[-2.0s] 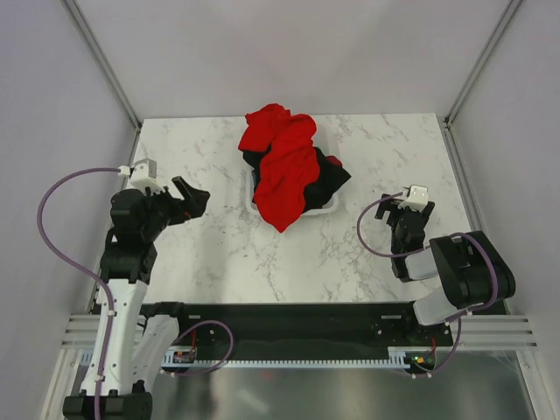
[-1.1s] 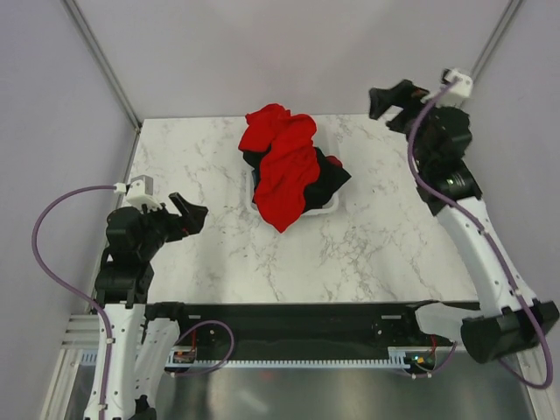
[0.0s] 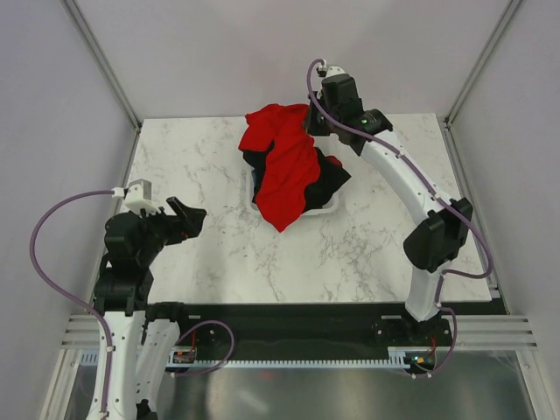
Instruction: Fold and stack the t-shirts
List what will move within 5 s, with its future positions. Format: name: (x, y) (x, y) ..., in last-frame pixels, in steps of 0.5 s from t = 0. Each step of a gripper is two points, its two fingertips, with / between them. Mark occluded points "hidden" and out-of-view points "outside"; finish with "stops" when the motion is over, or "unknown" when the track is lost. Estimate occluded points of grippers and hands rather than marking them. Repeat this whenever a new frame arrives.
red t-shirt: (283, 159) (387, 132) (407, 234) (409, 236) (409, 236) (409, 236) (409, 237) (408, 237) (409, 237) (412, 240) (413, 241)
white laundry basket: (291, 169) (291, 169) (291, 169) (287, 169) (189, 154) (163, 155) (160, 147) (138, 156) stops
black t-shirt: (291, 173) (291, 173) (291, 173) (289, 171) (188, 154) (163, 151) (154, 149) (132, 157) stops
robot's left gripper: (179, 215)/(203, 210) (182, 215)/(207, 208) (225, 201)/(248, 195) (249, 185)/(251, 185) (146, 192)/(169, 179) (170, 145)/(200, 135) (236, 156)/(260, 153) (187, 195)/(211, 185) (239, 197)/(266, 194) (333, 213)/(356, 217) (361, 207)/(364, 207)
robot's right gripper: (305, 124)/(305, 124) (471, 103)/(471, 103) (398, 214)/(398, 214) (395, 226)/(395, 226) (390, 229)/(390, 229) (387, 231)/(387, 231) (387, 237)/(387, 237) (377, 240)/(377, 240) (407, 238)/(407, 238) (419, 260)/(420, 261) (418, 262)/(418, 262)

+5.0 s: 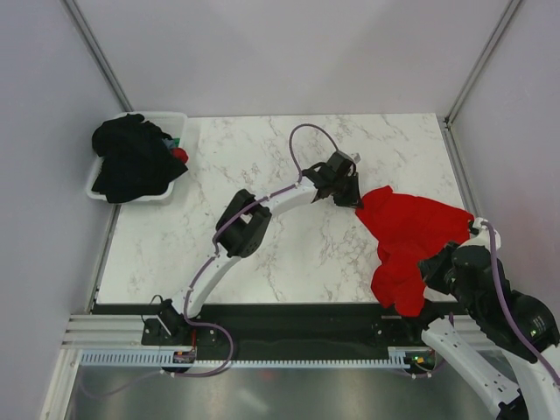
red t-shirt: (413, 241) (370, 231) (329, 197) (285, 247) (245, 268) (252, 275) (253, 272) (255, 268) (258, 264) (267, 250) (278, 232)
robot's left gripper: (362, 208)/(363, 208) (303, 183)/(303, 183) (222, 153)/(222, 153) (182, 167)/(182, 167) (209, 183)/(209, 183) (211, 214)/(211, 214) (204, 213)/(204, 213) (200, 213)/(200, 213) (200, 214)/(200, 214) (203, 215)/(203, 215) (205, 213)/(205, 213)
robot's right gripper: (418, 262)/(418, 262) (409, 243)/(409, 243) (422, 166)/(422, 166) (443, 193)/(446, 194) (350, 204)/(369, 205) (301, 299)/(316, 293) (308, 278)/(308, 278) (323, 174)/(338, 173) (290, 267)/(306, 262) (294, 201)/(309, 201) (320, 206)/(337, 204)

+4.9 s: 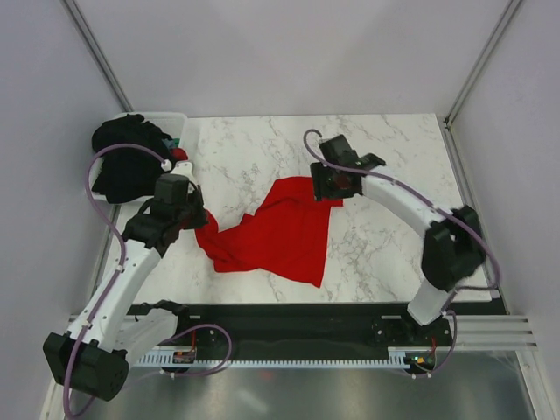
red t-shirt: (278, 232) (278, 232) (278, 232) (278, 231) (252, 224) (285, 242) (253, 235) (283, 214) (315, 228) (316, 229) (314, 220)
robot's left gripper: (206, 213)/(206, 213) (204, 218)/(204, 218) (203, 220)/(203, 220) (203, 221)/(203, 221) (173, 172)/(173, 172) (106, 153)/(106, 153) (42, 136)/(42, 136) (191, 45)/(191, 45) (230, 152)/(252, 144) (233, 178)/(259, 174) (236, 192)/(260, 186)
robot's right gripper: (315, 199)/(333, 197) (317, 285)/(333, 283) (304, 283)/(317, 282) (318, 278)/(318, 278) (338, 205)/(338, 205) (434, 193)/(434, 193) (496, 190)/(496, 190) (440, 125)/(440, 125) (391, 149)/(420, 154) (368, 187)/(395, 195) (362, 187)/(386, 195)

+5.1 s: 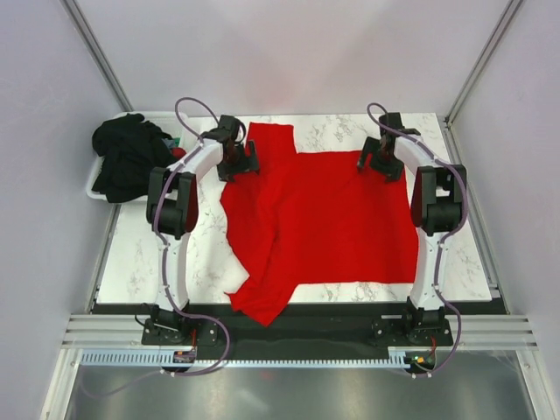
red t-shirt: (313, 217) (308, 200) (308, 199) (308, 199) (308, 199) (308, 199) (308, 198) (306, 199) (307, 191) (307, 179) (308, 178)
robot's left gripper: (235, 181)/(258, 175) (220, 153)/(243, 145) (221, 206)/(244, 194) (243, 279)/(268, 273) (239, 307)/(262, 301) (264, 305)/(264, 305) (255, 288)/(255, 288) (250, 276)/(250, 276) (245, 232)/(245, 232) (237, 177)/(237, 177) (229, 156)/(253, 146)
robot's right gripper: (362, 173)/(385, 182) (357, 153)/(379, 163) (407, 172)/(433, 188) (393, 231)/(416, 249) (391, 232)/(413, 251) (398, 237)/(416, 256) (400, 233)/(407, 241) (400, 246)/(400, 246) (402, 228)/(402, 228) (401, 208)/(401, 208) (388, 166)/(405, 186)

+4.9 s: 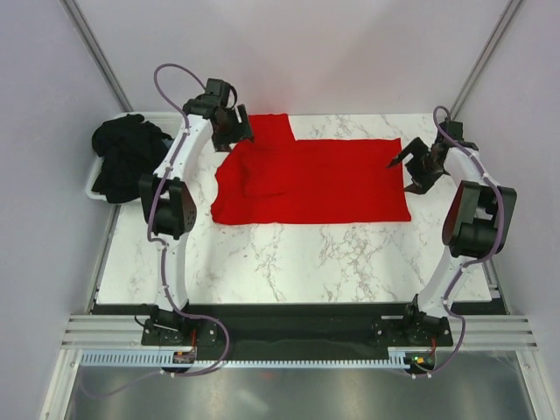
red t-shirt: (308, 178) (308, 178) (308, 177) (309, 177) (304, 172) (293, 231) stops
robot's left gripper: (233, 150)/(254, 142) (213, 202)/(240, 191) (218, 227)/(242, 216) (228, 206)/(228, 206) (204, 191)/(204, 191) (193, 247)/(216, 230) (201, 201)/(227, 189) (241, 149)/(262, 145) (252, 148)/(272, 145) (266, 151)/(266, 151) (266, 152)/(266, 152)
robot's right gripper: (388, 168)/(404, 188) (387, 209)/(405, 228) (390, 209)/(406, 226) (393, 210)/(393, 210) (400, 208)/(400, 208) (387, 229)/(406, 251) (385, 218)/(406, 236) (351, 237)/(369, 247) (346, 236)/(364, 246) (345, 235)/(363, 246) (378, 181)/(399, 197)

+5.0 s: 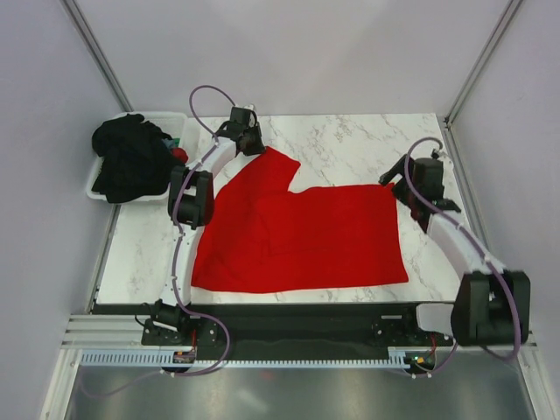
red t-shirt: (292, 233) (292, 233) (292, 233) (294, 235) (297, 238) (297, 249) (297, 251) (304, 247) (298, 235) (293, 233) (293, 233)
robot's left gripper: (266, 152)/(266, 152) (266, 152)/(266, 152) (266, 152)/(266, 152) (256, 153)/(256, 153) (232, 186)/(232, 186) (209, 235)/(215, 231) (207, 257)/(227, 239) (232, 245)/(254, 230) (273, 173)/(295, 162) (226, 141)/(254, 130) (187, 227)/(217, 219)
robot's right gripper: (383, 178)/(403, 194) (388, 183)/(404, 195) (391, 188)/(392, 188) (392, 181)/(392, 181) (399, 202)/(399, 202) (396, 210)/(413, 224) (361, 207)/(383, 219) (344, 230)/(367, 240) (290, 275)/(313, 279) (269, 224)/(295, 225) (265, 192)/(288, 195)

